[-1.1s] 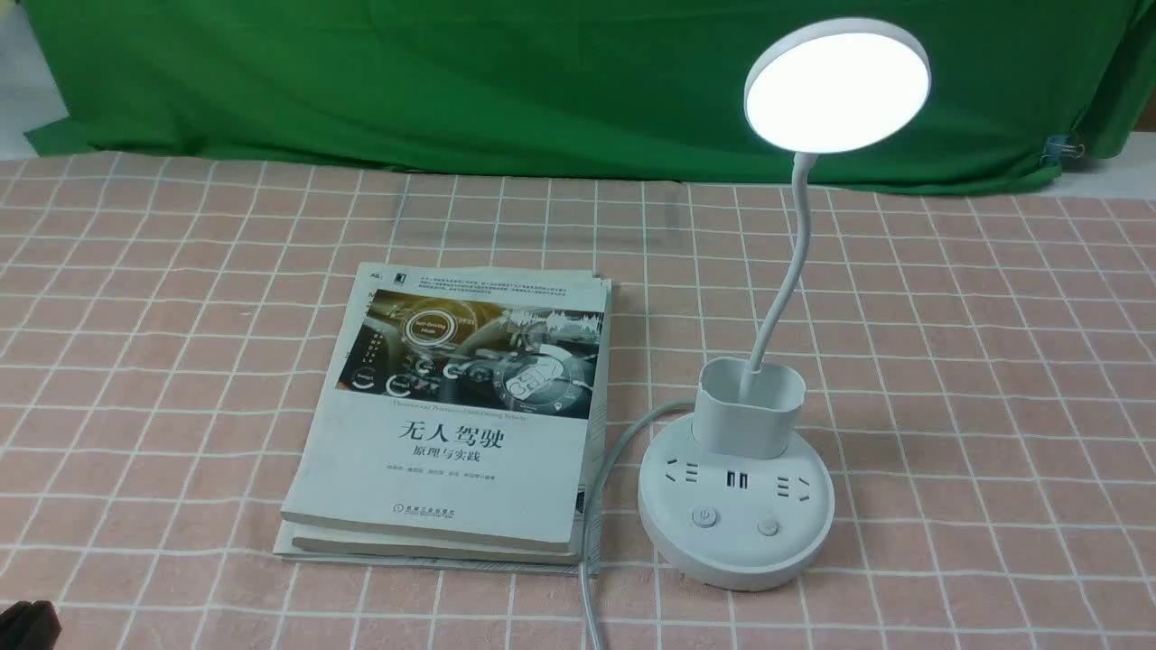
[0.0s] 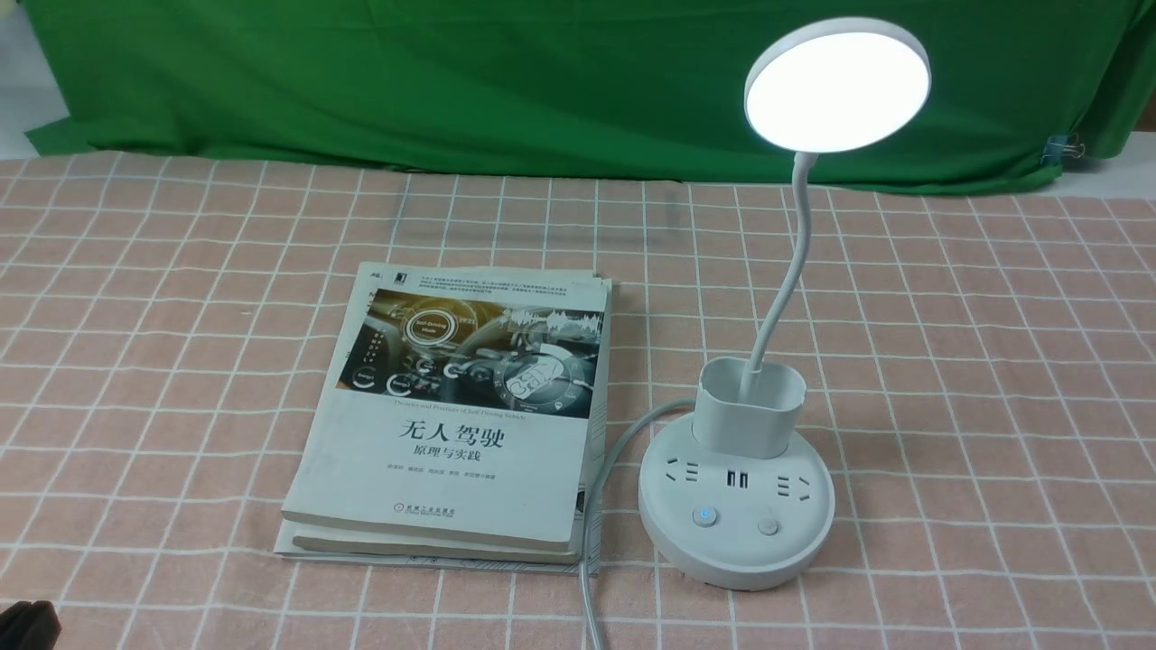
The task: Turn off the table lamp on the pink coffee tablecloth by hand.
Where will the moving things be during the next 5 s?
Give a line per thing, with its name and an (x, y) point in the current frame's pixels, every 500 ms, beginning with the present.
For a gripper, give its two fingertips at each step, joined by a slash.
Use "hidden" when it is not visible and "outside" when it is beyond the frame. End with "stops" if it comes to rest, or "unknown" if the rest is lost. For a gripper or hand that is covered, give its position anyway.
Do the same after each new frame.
right gripper: outside outside outside outside outside (773, 506)/(764, 486) (752, 496)/(743, 476) (730, 485)/(721, 465) (715, 497)/(706, 478) (709, 515)/(700, 497) (732, 528)/(722, 509)

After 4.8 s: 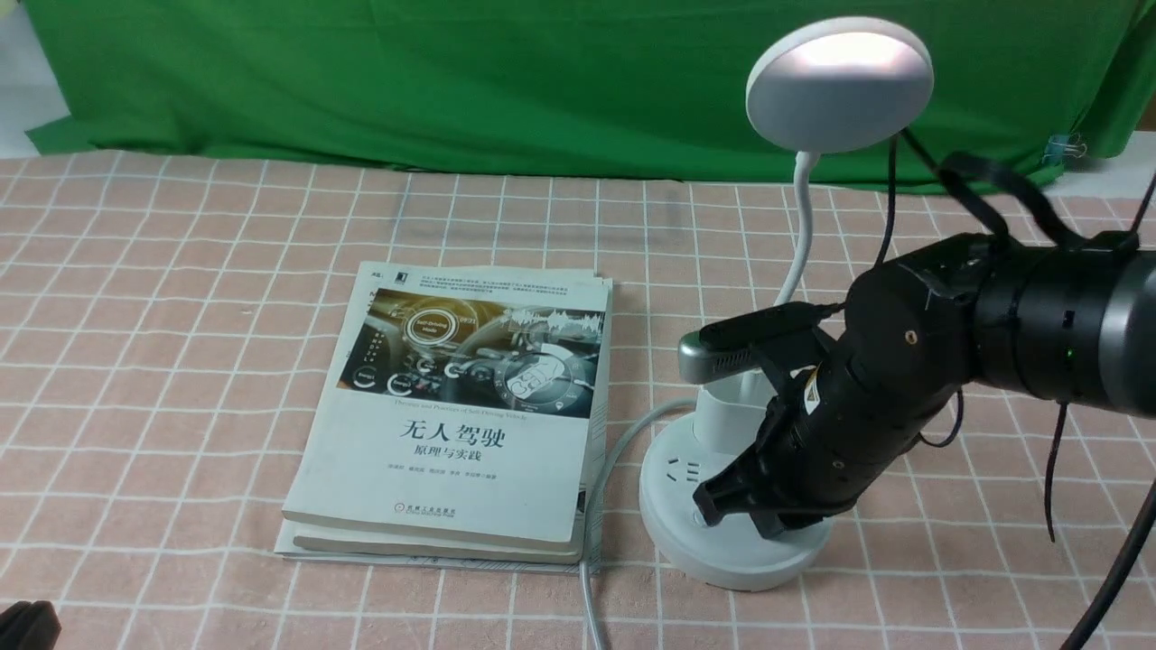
right gripper: (708, 518)/(699, 500) (779, 547)/(769, 527) (850, 576)/(838, 553) (907, 599)/(894, 574) outside outside outside outside outside outside outside

